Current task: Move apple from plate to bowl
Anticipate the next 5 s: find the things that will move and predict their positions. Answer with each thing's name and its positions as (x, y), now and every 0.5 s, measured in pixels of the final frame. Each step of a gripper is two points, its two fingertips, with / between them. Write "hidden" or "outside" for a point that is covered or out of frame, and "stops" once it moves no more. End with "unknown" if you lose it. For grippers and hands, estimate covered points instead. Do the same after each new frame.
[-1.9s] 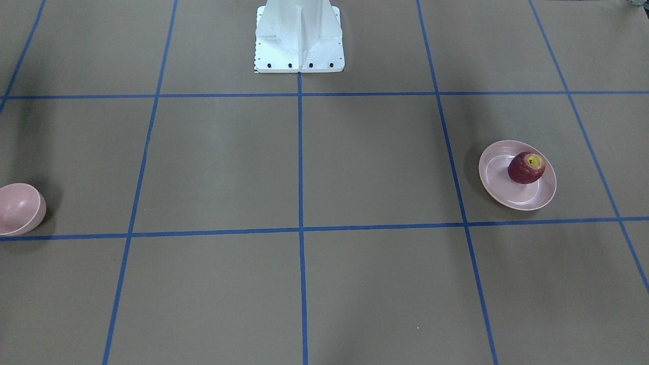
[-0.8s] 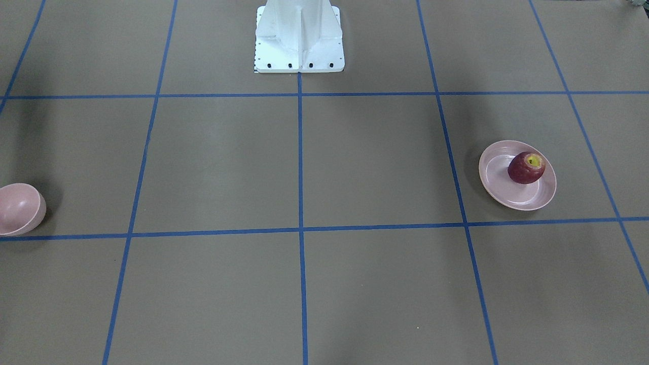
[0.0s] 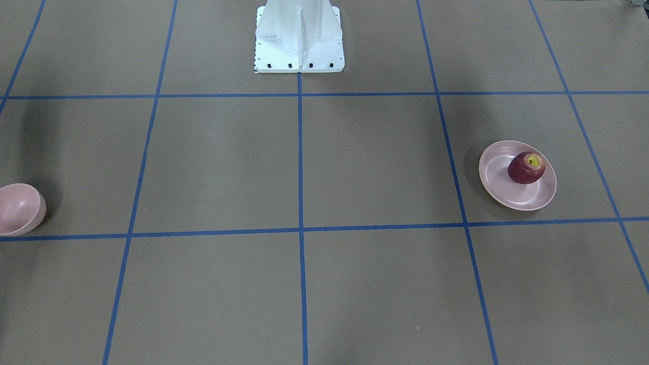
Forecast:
pink bowl: (17, 209) (17, 209) (17, 209) (20, 209) (22, 209) (26, 207) (30, 205) (81, 195) (122, 188) (138, 184) (155, 181)
robot's left gripper: outside outside outside outside outside outside outside/(624, 159) (594, 167)/(559, 171) (559, 166)/(526, 170) (549, 166)/(516, 170) (546, 165)/(513, 169)
robot's right gripper: outside outside (9, 200)/outside (11, 203)/outside (6, 207)/outside outside outside (50, 199)/(48, 199) (114, 187)/(113, 187) (133, 182)/(131, 182) (138, 180)/(136, 180)

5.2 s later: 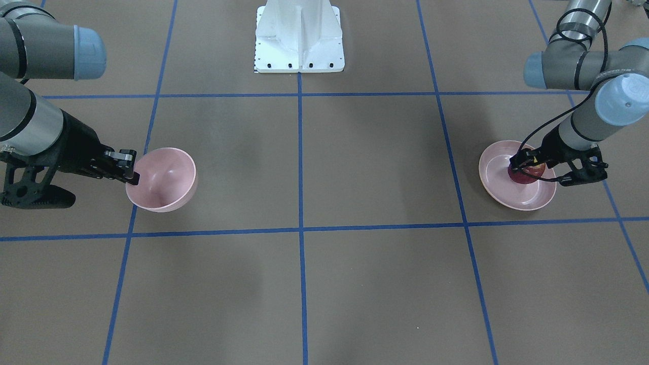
red apple: (526, 167) (519, 168) (512, 169) (495, 171) (478, 174) (456, 173) (430, 168) (384, 173) (328, 184) (318, 192) (309, 199)
pink bowl: (162, 179) (195, 174) (228, 170) (257, 182) (286, 193) (300, 200) (304, 203) stops
robot's left gripper: (543, 165)/(510, 169) (536, 163)/(508, 166) (525, 165)/(496, 168) (502, 170)/(471, 173) (489, 170)/(457, 173) (481, 169)/(450, 173) (452, 163)/(421, 168) (397, 157)/(365, 163) (345, 173)/(313, 180) (330, 185)/(299, 191) (326, 191)/(296, 197)
robot's right gripper: (139, 180)/(138, 180) (160, 177)/(158, 177) (204, 173)/(203, 173) (244, 196)/(242, 196) (269, 202)/(267, 203) (282, 201)/(280, 202) (295, 207)/(273, 210) (250, 226)/(209, 228) (196, 233)/(155, 236) (178, 232)/(137, 236) (174, 233)/(132, 237)

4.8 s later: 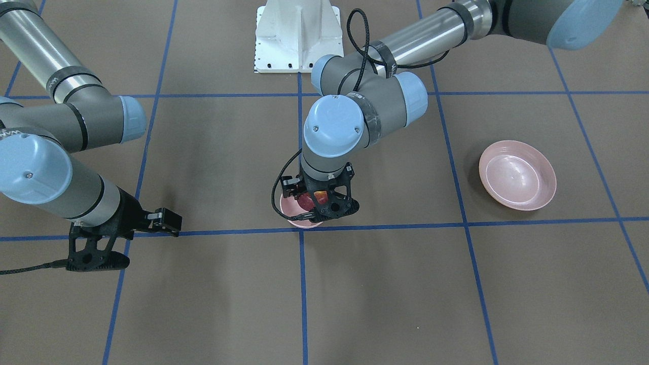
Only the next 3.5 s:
robot's left gripper: (328, 189)/(297, 195) (323, 191)/(292, 198) (342, 196)/(306, 205) (456, 202)/(417, 203) (625, 199)/(580, 196) outside outside outside
robot's right gripper: (176, 233)/(134, 237) (169, 234)/(127, 238) (137, 240)/(95, 242) (51, 236)/(2, 241) outside outside outside outside

